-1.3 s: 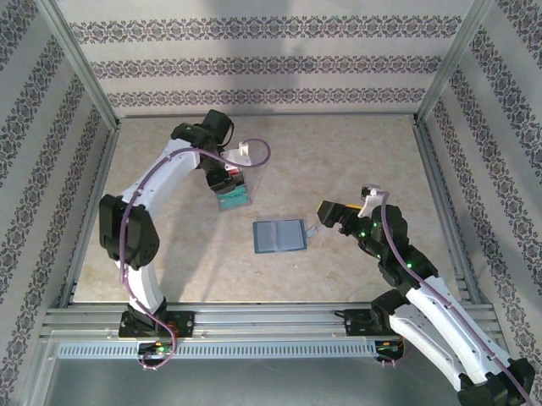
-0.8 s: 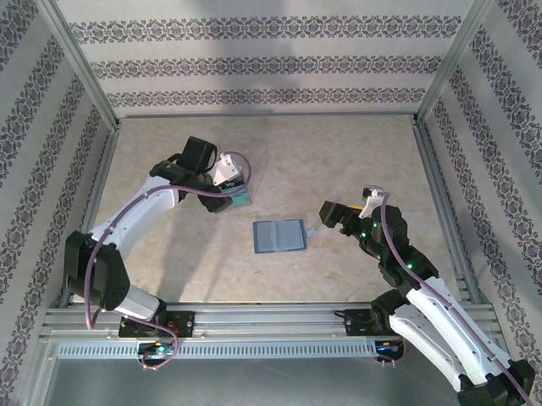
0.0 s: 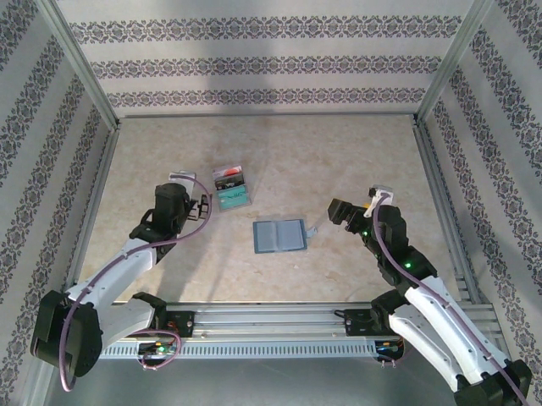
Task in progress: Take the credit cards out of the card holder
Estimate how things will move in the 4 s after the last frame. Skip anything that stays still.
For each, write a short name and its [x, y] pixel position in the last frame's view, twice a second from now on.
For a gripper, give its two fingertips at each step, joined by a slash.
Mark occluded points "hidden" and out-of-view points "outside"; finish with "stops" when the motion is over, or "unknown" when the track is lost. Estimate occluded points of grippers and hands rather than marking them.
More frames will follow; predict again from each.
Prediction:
robot's left gripper: [173, 188]/[204, 194] [155, 192]/[186, 192] [154, 188]/[184, 188] [165, 195]/[193, 197] [165, 186]/[194, 188] stops
robot's right gripper: [336, 200]/[363, 206] [343, 193]/[374, 197] [364, 183]/[395, 191] [365, 182]/[396, 189] [367, 192]/[398, 199] [360, 186]/[390, 191] [352, 183]/[381, 184] [349, 182]/[377, 181] [349, 182]/[377, 181]

